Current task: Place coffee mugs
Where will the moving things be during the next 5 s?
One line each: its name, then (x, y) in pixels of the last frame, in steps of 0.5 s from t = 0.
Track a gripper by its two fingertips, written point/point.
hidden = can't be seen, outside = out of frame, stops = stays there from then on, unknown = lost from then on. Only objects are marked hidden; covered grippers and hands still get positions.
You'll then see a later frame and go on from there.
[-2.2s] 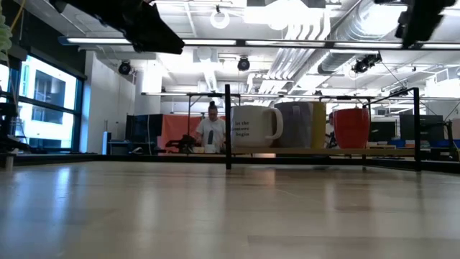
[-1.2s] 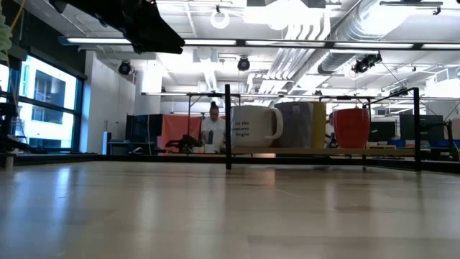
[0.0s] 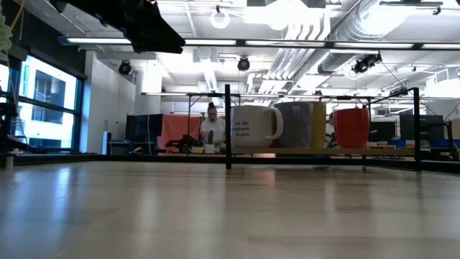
blue and white patterned mug: hidden hidden hidden hidden (417, 114) (363, 90) (341, 105) (339, 117) (339, 118) stops
robot's right gripper: outside outside outside outside (418, 125)/(418, 125) (349, 92)/(349, 92) (330, 109)/(330, 109) (326, 120)/(326, 120) (327, 122)/(327, 122) stops

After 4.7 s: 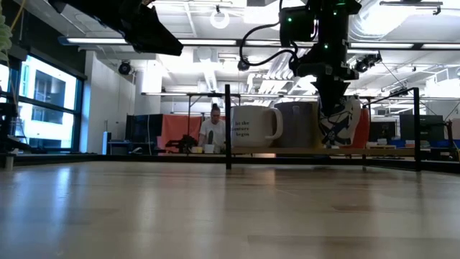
robot's right gripper: (328, 124)/(328, 124) (325, 124)/(326, 124) (325, 124)/(326, 124) (324, 124)/(328, 122) (329, 124)/(333, 122) (328, 124)/(333, 123) (326, 122)/(333, 120) (321, 98)/(328, 98) (317, 88)/(324, 88) (295, 83)/(303, 86) (336, 70)/(336, 71)

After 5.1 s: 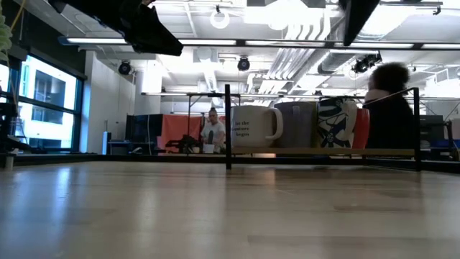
green mug: hidden hidden hidden hidden hidden hidden hidden (451, 126) (425, 116) (412, 107) (398, 98)
robot's left gripper: (182, 53)/(183, 48) (181, 54)/(183, 48) (181, 54)/(183, 48) (181, 54)/(183, 47) (182, 53)/(183, 46) (182, 53)/(183, 47) (181, 54)/(183, 46) (181, 54)/(183, 46) (175, 65)/(176, 58) stops
robot's right gripper: (346, 60)/(343, 62) outside/(446, 39) outside outside outside outside outside (446, 157)/(446, 157) (414, 120)/(415, 120) (418, 95)/(418, 95) (393, 96)/(393, 96)

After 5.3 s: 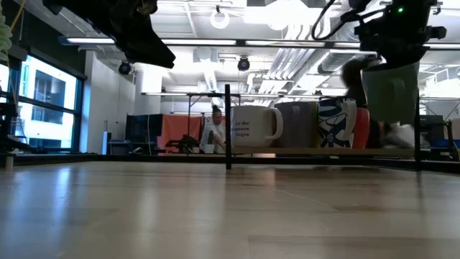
green mug: (390, 93) (390, 89) (385, 98) (384, 111) (384, 122) (380, 121) (380, 122) (382, 123) stops
robot's right gripper: (396, 97)/(396, 97) (404, 92)/(404, 92) (395, 101)/(395, 101) (403, 122)/(403, 122) (394, 123)/(394, 123) (390, 122)/(390, 122) (388, 121)/(389, 121) (387, 122)/(390, 121) (388, 122)/(392, 121) (385, 124)/(389, 122) (383, 123)/(392, 120)

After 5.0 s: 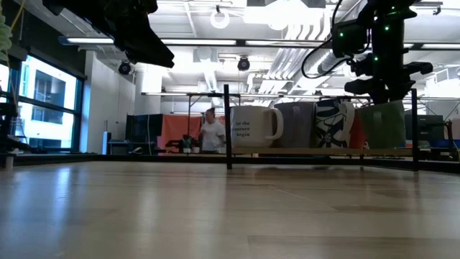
robot's left gripper: (174, 65)/(174, 58) (174, 65)/(174, 58) (174, 65)/(174, 58) (174, 65)/(174, 58) (175, 63)/(175, 56) (179, 55)/(179, 45) stops
robot's right gripper: (383, 123)/(392, 120) (380, 121)/(389, 117) (374, 121)/(382, 118) (365, 103)/(373, 102) (346, 67)/(350, 69) (370, 58)/(374, 58) (373, 84)/(380, 81) (380, 99)/(388, 95) (372, 102)/(374, 101) (371, 105)/(371, 105) (370, 111)/(370, 111)

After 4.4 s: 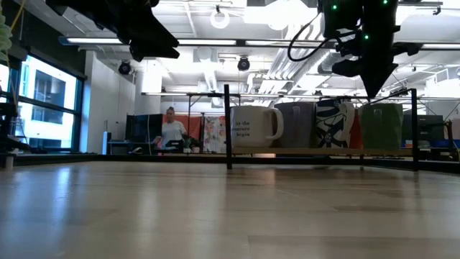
robot's left gripper: (179, 55)/(179, 46) (179, 55)/(179, 46) (179, 55)/(179, 46) (179, 55)/(179, 46) (179, 55)/(179, 46) (179, 55)/(179, 46) (179, 55)/(179, 46) (179, 55)/(179, 46) (179, 55)/(179, 46) (179, 55)/(178, 46) (150, 39)/(144, 26)
robot's right gripper: (371, 105)/(371, 105) (370, 110)/(370, 110) (368, 112)/(368, 112) (361, 113)/(361, 113) (371, 110)/(371, 110) (363, 115)/(363, 115) (362, 116)/(362, 116) (358, 115)/(358, 115) (350, 94)/(350, 94) (326, 67)/(326, 67) (359, 41)/(359, 41)

